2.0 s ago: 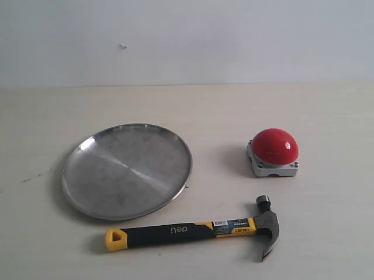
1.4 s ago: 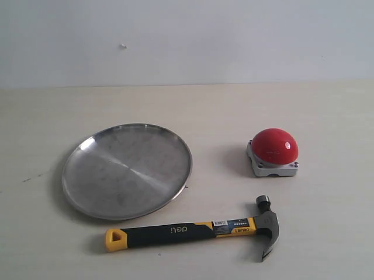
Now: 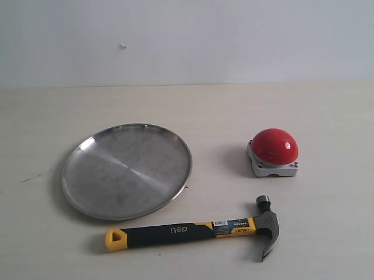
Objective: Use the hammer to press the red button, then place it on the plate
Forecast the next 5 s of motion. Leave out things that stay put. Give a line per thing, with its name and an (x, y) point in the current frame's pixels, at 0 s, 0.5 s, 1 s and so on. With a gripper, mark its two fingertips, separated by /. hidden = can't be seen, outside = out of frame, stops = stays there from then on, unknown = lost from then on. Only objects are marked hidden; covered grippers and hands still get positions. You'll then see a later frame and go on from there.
black and yellow claw hammer: (196, 231) (196, 231) (196, 231) (196, 231) (196, 231) (196, 231) (196, 231) (198, 227) (208, 194) (216, 154) (212, 126)
robot's left gripper: outside outside (125, 156)/(126, 157) (202, 188)/(215, 225) (240, 203)/(253, 241) (239, 217)/(249, 254) (235, 229)/(245, 264) (237, 235)/(242, 253) (247, 198)/(253, 216) (263, 122)/(278, 140) (292, 91)/(317, 111)

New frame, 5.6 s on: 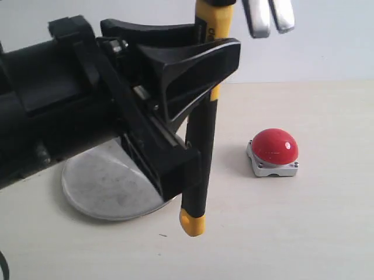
black and yellow claw hammer: (207, 93) (155, 80) (160, 108) (159, 118) (159, 118) (159, 118) stops
robot's left gripper: (212, 28)/(244, 43) (146, 26)/(170, 27) (155, 66)/(178, 74) (157, 78)/(180, 86) (157, 78)/(180, 86) (158, 78)/(180, 87) (158, 80)/(180, 88) stops
robot's right gripper: outside outside outside outside outside (364, 123)/(365, 123) (250, 142)/(250, 142) (232, 169)/(232, 169) (191, 195)/(197, 189) (139, 216)/(176, 183) (115, 187)/(154, 161)

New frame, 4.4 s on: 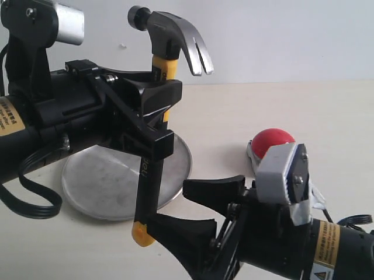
black and yellow claw hammer: (159, 120) (159, 121) (159, 121) (159, 123) (159, 124) (159, 126) (160, 134) (165, 147) (165, 132) (212, 119) (283, 120)
robot's left gripper: (158, 80)/(180, 88) (158, 81)/(180, 90) (158, 82)/(181, 90) (158, 82)/(181, 90) (158, 83)/(181, 92) (158, 85)/(181, 93) (158, 82)/(184, 93) outside/(139, 1) outside outside outside
robot's right gripper: (147, 221)/(181, 188) (119, 194)/(158, 166) (114, 170)/(154, 149) (128, 163)/(148, 153) (124, 167)/(139, 159) (118, 173)/(132, 165) (117, 177)/(130, 169) (126, 194)/(139, 187) (143, 174)/(157, 166) (192, 142)/(207, 135) (263, 148)/(279, 140)

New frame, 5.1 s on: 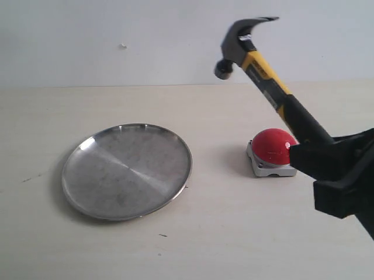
black and yellow claw hammer: (298, 121) (356, 127) (324, 160) (308, 162) (310, 150) hidden (318, 95) (259, 87) (218, 73) (172, 48) (130, 91)
robot's right gripper: (285, 154)/(302, 148) (344, 149)/(364, 148) (287, 171)/(303, 171) (286, 173)/(303, 174) (290, 110)/(307, 113) outside (290, 185)/(307, 184) (218, 86)/(234, 88) (191, 79)/(206, 79) (124, 9)/(148, 12) (87, 122)/(112, 114)

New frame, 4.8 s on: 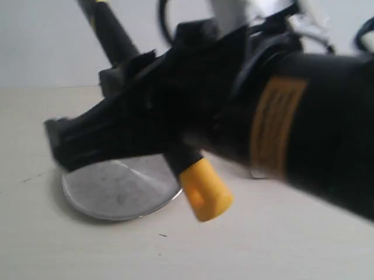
black and yellow claw hammer: (137, 76) (119, 114) (118, 141) (125, 132) (133, 133) (145, 150) (136, 153) (134, 154) (134, 154) (132, 160) (127, 171)
robot's right gripper: (97, 83)/(124, 75) (105, 157)/(125, 147) (115, 143)/(132, 131) (106, 143)/(121, 134) (139, 145)/(153, 142) (130, 151)/(143, 152) (122, 156)/(133, 159) (122, 158)/(133, 161) (122, 159)/(134, 161) (124, 161)/(135, 163) (118, 155)/(134, 157)

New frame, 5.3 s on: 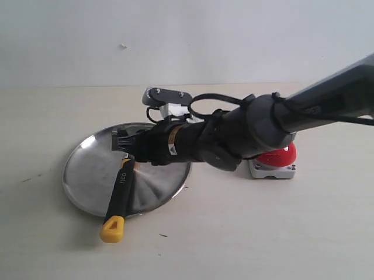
robot's right gripper: (129, 149)/(147, 150) (167, 100)/(169, 100) (223, 141)/(224, 141) (300, 131)/(300, 131) outside outside outside outside outside stops

